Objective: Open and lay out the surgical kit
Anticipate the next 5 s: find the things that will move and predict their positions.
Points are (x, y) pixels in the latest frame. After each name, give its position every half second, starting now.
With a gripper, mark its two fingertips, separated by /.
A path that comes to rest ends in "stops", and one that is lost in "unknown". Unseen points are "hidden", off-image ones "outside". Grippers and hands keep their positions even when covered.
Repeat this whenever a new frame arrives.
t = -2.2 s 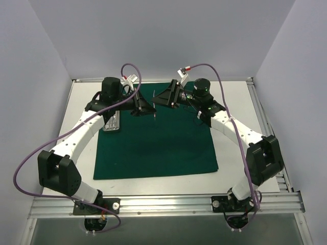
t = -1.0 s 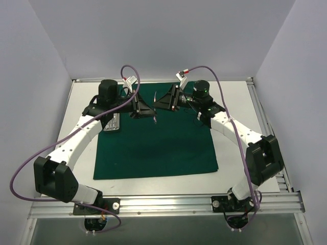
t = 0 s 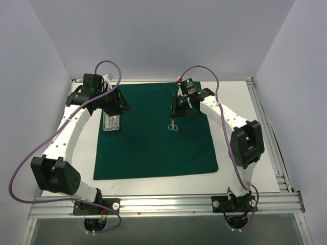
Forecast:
small steel scissors: (173, 120) (193, 132) (198, 130) stops
small steel forceps: (110, 119) (110, 119) (110, 119) (110, 119) (110, 119) (110, 119) (110, 119) (110, 119) (110, 119) (109, 115) (121, 112)
robot's left gripper: (124, 112)/(132, 108) (116, 121)/(124, 118) (114, 122)/(122, 120) (114, 120)/(122, 117) (113, 118)/(118, 116) (109, 118)/(114, 117) (106, 119)/(111, 118) (107, 120)/(111, 119) (109, 119)/(110, 119) (105, 110)/(106, 110) (121, 106)/(123, 106)
robot's right gripper: (171, 116)/(172, 116) (191, 130)/(192, 130) (197, 128)/(198, 128) (197, 129)/(201, 128) (192, 116)/(197, 116) (192, 111)/(197, 110) (193, 111)/(198, 111) (194, 111)/(199, 111) (194, 113)/(198, 113) (190, 110)/(195, 110) (164, 103)/(170, 104)

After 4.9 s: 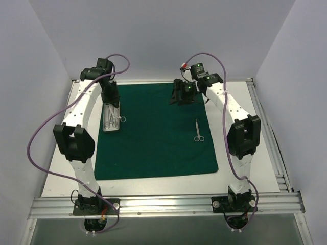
small steel forceps: (117, 111) (146, 115) (152, 106) (153, 105) (154, 105) (173, 117) (184, 126) (187, 132) stops
robot's left gripper: (117, 106)/(118, 106) (146, 108)/(146, 107) (151, 98)/(151, 97) (153, 95)/(153, 95) (146, 97)/(151, 92) (110, 106)/(125, 99) (102, 114)/(119, 108) (102, 116)/(118, 111) (102, 115)/(118, 110) (103, 115)/(119, 110) (106, 116)/(119, 111)
robot's right gripper: (169, 103)/(177, 104) (151, 102)/(153, 104) (150, 105)/(151, 108) (148, 107)/(148, 108) (148, 105)/(148, 105) (169, 119)/(171, 119) (184, 129)/(186, 129) (186, 135)/(188, 135) (186, 135)/(188, 135) (186, 135)/(188, 135) (182, 124)/(186, 124)

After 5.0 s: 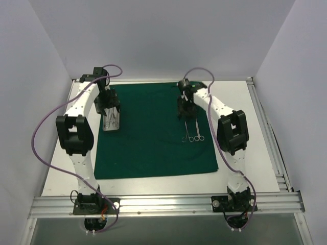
long steel forceps: (111, 118) (111, 118) (111, 118) (111, 118) (115, 116) (122, 113) (145, 109) (153, 104) (156, 105) (166, 115) (171, 127)
robot's left gripper: (107, 116)/(119, 112) (109, 118)/(114, 117) (107, 119)/(114, 118) (110, 121)/(113, 121) (109, 119)/(111, 119) (115, 113)/(117, 113) (145, 114)/(147, 113) (154, 112)/(155, 111) (155, 111)/(157, 109) (125, 109)/(138, 104) (108, 120)/(124, 117)
robot's right gripper: (181, 120)/(186, 120) (189, 101)/(193, 102) (193, 102)/(197, 102) (194, 102)/(198, 103) (193, 103)/(197, 104) (179, 102)/(185, 103) (152, 105)/(159, 107) (149, 102)/(154, 104) (148, 104)/(148, 104) (159, 110)/(160, 110) (171, 129)/(172, 129)

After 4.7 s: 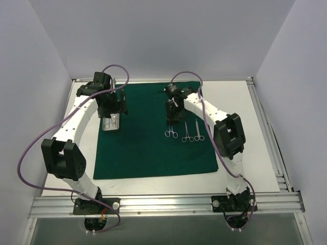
long steel forceps: (171, 125) (172, 128) (172, 131) (173, 134) stops
robot's left gripper: (111, 117)/(128, 114) (105, 119)/(122, 116) (102, 119)/(119, 115) (103, 118)/(120, 115) (106, 117)/(118, 114) (108, 118)/(115, 117) (107, 121)/(113, 120) (110, 122)/(111, 122) (108, 117)/(108, 117) (105, 119)/(111, 118) (106, 124)/(114, 122)
robot's right gripper: (168, 125)/(170, 125) (172, 132)/(173, 132) (173, 132)/(174, 132) (172, 133)/(174, 133) (169, 132)/(175, 132) (176, 101)/(182, 102) (182, 94)/(189, 96) (184, 97)/(191, 98) stops

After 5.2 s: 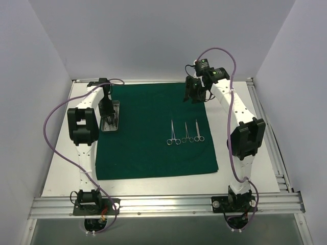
long steel forceps: (109, 118) (109, 118) (109, 114) (113, 107) (136, 104) (141, 103) (148, 109) (156, 128) (164, 132) (172, 134) (173, 133)
robot's left gripper: (109, 124)/(113, 123) (112, 123)/(112, 122) (110, 118)/(111, 117) (112, 111)/(112, 111) (138, 107)/(138, 107) (142, 107)/(142, 107) (119, 112)/(130, 107) (106, 119)/(118, 114) (109, 125)/(120, 119) (111, 125)/(122, 119) (112, 125)/(123, 119)
robot's right gripper: (184, 101)/(191, 102) (184, 101)/(191, 102) (182, 100)/(189, 102) (160, 98)/(168, 99) (140, 98)/(147, 100) (137, 104)/(139, 104) (146, 109)/(147, 110) (155, 128)/(157, 129) (165, 132)/(166, 131) (171, 134)/(173, 133) (174, 133)/(175, 132)

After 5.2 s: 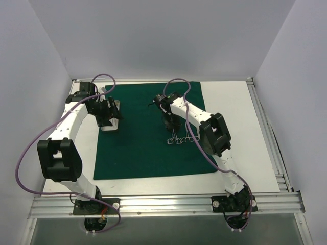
robot's left gripper: (112, 125)/(123, 119) (110, 124)/(121, 118) (110, 124)/(121, 118) (110, 124)/(121, 118) (110, 124)/(121, 117) (110, 123)/(121, 116) (101, 115)/(116, 108) (104, 113)/(112, 111) (109, 114)/(115, 112) (111, 116)/(114, 115) (113, 116)/(113, 116)
robot's right gripper: (173, 133)/(175, 132) (172, 134)/(174, 134) (172, 134)/(174, 133) (172, 134)/(175, 133) (173, 133)/(174, 133) (170, 132)/(179, 130) (169, 103)/(181, 103) (192, 94)/(195, 94) (194, 94)/(196, 95) stops

